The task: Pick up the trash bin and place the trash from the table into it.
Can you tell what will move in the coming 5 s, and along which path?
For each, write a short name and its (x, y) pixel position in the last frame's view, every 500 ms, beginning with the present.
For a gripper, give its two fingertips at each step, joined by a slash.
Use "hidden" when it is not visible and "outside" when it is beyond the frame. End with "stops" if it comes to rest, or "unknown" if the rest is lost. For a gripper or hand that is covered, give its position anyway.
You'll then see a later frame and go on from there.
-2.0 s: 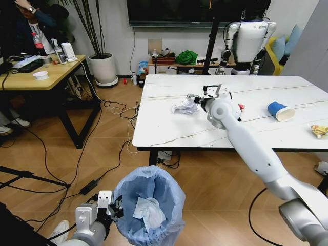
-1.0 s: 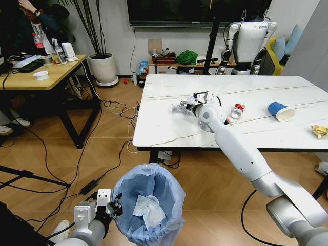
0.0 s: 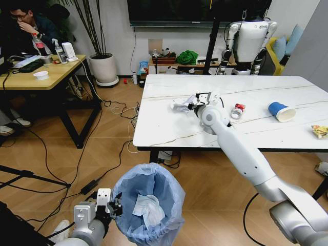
crumpled white paper: (184, 104) (173, 108) (161, 127) (145, 167) (147, 192) (149, 209) stops
crushed red soda can: (237, 111) (237, 111) (237, 111) (237, 111) (237, 111) (237, 111) (237, 111) (237, 111) (234, 111) (225, 111) (215, 112)
long black and white package: (231, 130) (231, 130) (231, 130) (231, 130) (231, 130) (231, 130) (231, 130) (231, 130) (228, 130) (217, 130) (206, 131)
yellow snack wrapper: (322, 131) (322, 131) (322, 131) (322, 131) (322, 131) (322, 131) (322, 131) (322, 131) (319, 131) (309, 131) (298, 131)
blue paper cup: (281, 112) (281, 112) (281, 112) (281, 112) (281, 112) (281, 112) (281, 112) (281, 112) (278, 112) (269, 112) (259, 112)
robot's right gripper: (191, 103)/(191, 103) (194, 96)/(194, 95) (167, 124)/(167, 124) (159, 165)/(159, 165) (161, 183)/(159, 184) (173, 164)/(160, 169) (224, 130)/(202, 130) (258, 131)/(232, 129) (255, 138)/(230, 135) stops

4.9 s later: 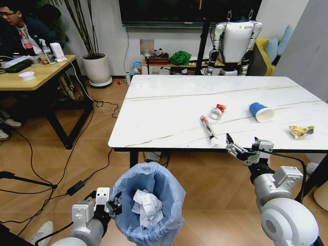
crumpled white paper: (149, 208) (149, 209) (149, 210) (148, 213) (149, 214) (150, 215) (150, 213) (150, 212) (149, 210) (149, 210) (147, 210)
crushed red soda can: (218, 112) (204, 112) (191, 112) (191, 112) (191, 112) (192, 112) (191, 112) (190, 112) (190, 110) (193, 102) (190, 101)
long black and white package: (209, 131) (194, 131) (178, 131) stops
yellow snack wrapper: (301, 131) (285, 131) (270, 132) (271, 132) (271, 132) (271, 132) (271, 132) (271, 132) (271, 132) (271, 132) hidden
blue paper cup: (261, 112) (248, 112) (234, 112) stops
light blue face mask: (148, 209) (148, 210) (148, 211) (147, 214) (148, 215) (149, 216) (149, 214) (148, 212) (148, 211) (147, 211) (145, 211)
robot's left gripper: (120, 193)/(120, 193) (120, 193)/(120, 193) (120, 195)/(121, 195) (120, 198)/(120, 198) (121, 198)/(122, 198) (123, 200)/(123, 200) (122, 198)/(122, 198) (121, 196)/(121, 196) stops
robot's right gripper: (253, 137)/(229, 135) (253, 137)/(229, 135) (250, 133)/(226, 130) (223, 119)/(203, 120) (210, 113)/(194, 115) (203, 108)/(188, 110) (195, 113)/(182, 115) (192, 109)/(180, 111) (189, 112)/(185, 113) (190, 107)/(188, 107) (191, 100)/(189, 101)

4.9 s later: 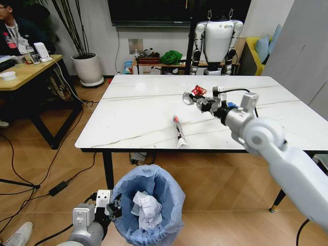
trash bin with blue liner: (149, 206) (142, 207) (141, 203) (148, 203) (154, 202) (160, 202) (162, 206) stops
crumpled white paper: (148, 210) (141, 211) (141, 206) (147, 205) (152, 204) (158, 203) (159, 208) (159, 209) (158, 209) stops
crushed red soda can: (194, 95) (173, 126) (167, 159) (162, 176) (158, 193) (154, 210) (157, 214) stops
light blue face mask: (147, 211) (140, 212) (140, 207) (146, 207) (151, 206) (157, 206) (158, 210) (158, 211) (157, 211) stops
robot's left gripper: (120, 195)/(120, 195) (112, 197)/(113, 197) (113, 192)/(113, 192) (122, 192)/(122, 192) (131, 190)/(131, 190) (133, 191)/(133, 191) (134, 195)/(134, 195) (134, 197)/(134, 197) (132, 196)/(133, 196) stops
robot's right gripper: (194, 96)/(191, 96) (173, 129)/(170, 130) (167, 162)/(164, 164) (160, 181)/(158, 184) (153, 185)/(150, 190) (160, 178)/(147, 193) (184, 134)/(164, 144) (193, 122)/(174, 126) (189, 125)/(170, 125) (187, 130)/(173, 131) (181, 135)/(177, 135)

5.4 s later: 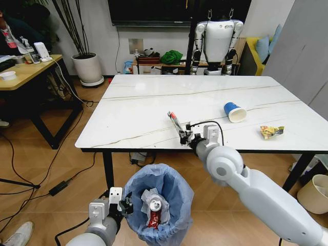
trash bin with blue liner: (159, 205) (158, 203) (155, 200) (155, 199) (155, 200) (155, 202) (154, 203) stops
crumpled white paper: (156, 207) (155, 204) (154, 201) (154, 199) (153, 199) (153, 200) (153, 202) stops
crushed red soda can: (155, 213) (154, 211) (153, 208) (152, 206) (152, 209) (151, 211) (150, 214) (149, 216) stops
long black and white package: (178, 127) (162, 124) (145, 143) (145, 169) (146, 186) (148, 202) (147, 204) (146, 206) stops
yellow snack wrapper: (271, 132) (271, 132) (271, 132) (271, 132) (271, 132) (271, 132) (271, 132) (271, 132) (267, 132) (255, 132) (241, 132)
blue paper cup: (235, 112) (235, 112) (235, 112) (235, 112) (235, 112) (235, 112) (235, 112) (235, 112) (231, 112) (220, 113) (208, 113)
light blue face mask: (155, 209) (154, 207) (153, 203) (153, 202) (152, 204) (152, 206) hidden hidden hidden hidden hidden
robot's left gripper: (131, 193)/(131, 193) (130, 191)/(131, 191) (128, 188)/(128, 188) (126, 189)/(126, 189) (125, 194)/(125, 194) (126, 194)/(126, 194) (128, 199)/(128, 199) (126, 198)/(126, 198) (125, 197)/(125, 197) stops
robot's right gripper: (180, 130)/(180, 130) (166, 129)/(166, 129) (156, 156)/(156, 156) (155, 180)/(155, 180) (158, 187)/(155, 190) (163, 166)/(150, 177) (215, 122)/(195, 124) (241, 120)/(219, 120) (249, 126)/(226, 125) stops

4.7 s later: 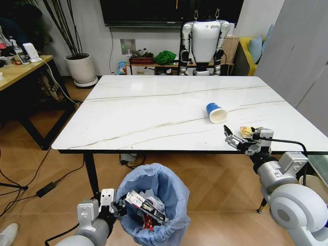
yellow snack wrapper: (251, 132) (235, 133) (222, 133) (223, 133) (222, 133) (218, 132) (215, 133) (210, 133) (184, 145) (176, 169) (167, 193)
blue paper cup: (216, 113) (202, 113) (191, 113) stops
robot's right gripper: (249, 127)/(226, 126) (249, 127)/(227, 126) (243, 128)/(222, 127) (238, 127)/(219, 122) (234, 133)/(215, 128) (228, 132)/(218, 129) (223, 131)/(222, 130) (222, 124)/(222, 124) (189, 139)/(189, 139) (169, 173)/(169, 173) (168, 175)/(163, 176)

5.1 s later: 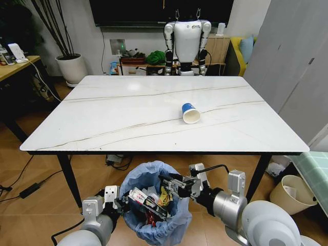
trash bin with blue liner: (156, 203) (156, 205) (157, 207) (158, 207) (158, 207) (158, 206) (157, 205) (154, 205) (150, 203) stops
crumpled white paper: (152, 197) (152, 200) (154, 201) (154, 201) (155, 201) (154, 200) (153, 199) (151, 198) (148, 196) stops
crushed red soda can: (151, 213) (152, 216) (153, 217) (153, 217) (154, 217) (153, 217) (152, 216) (149, 215) (146, 212) stops
long black and white package: (149, 203) (149, 206) (151, 207) (151, 207) (151, 207) (151, 207) (150, 206) (148, 205) (144, 202) stops
yellow snack wrapper: (165, 197) (165, 200) (167, 200) (167, 201) (167, 201) (167, 200) (166, 199) (164, 198) (160, 196) stops
blue paper cup: (191, 113) (191, 113) (191, 113) (191, 113) (191, 113) (191, 113) (191, 111) (184, 107) (166, 125) (155, 161) (153, 177)
robot's left gripper: (128, 193)/(128, 193) (129, 197)/(129, 197) (130, 196)/(130, 196) (130, 197)/(131, 197) (130, 196)/(130, 196) (130, 195)/(130, 195) (130, 195)/(130, 195) (128, 194)/(128, 194) (121, 191)/(122, 191) (120, 191)/(120, 191) (125, 193)/(125, 193)
robot's right gripper: (168, 175)/(162, 176) (198, 129)/(181, 129) (214, 112)/(197, 114) (209, 111)/(193, 112) (210, 114)/(194, 115) (205, 114)/(195, 115) (201, 114)/(199, 114) (194, 105)/(194, 105) (176, 128)/(176, 128) (168, 166)/(168, 166) (166, 182)/(166, 182)

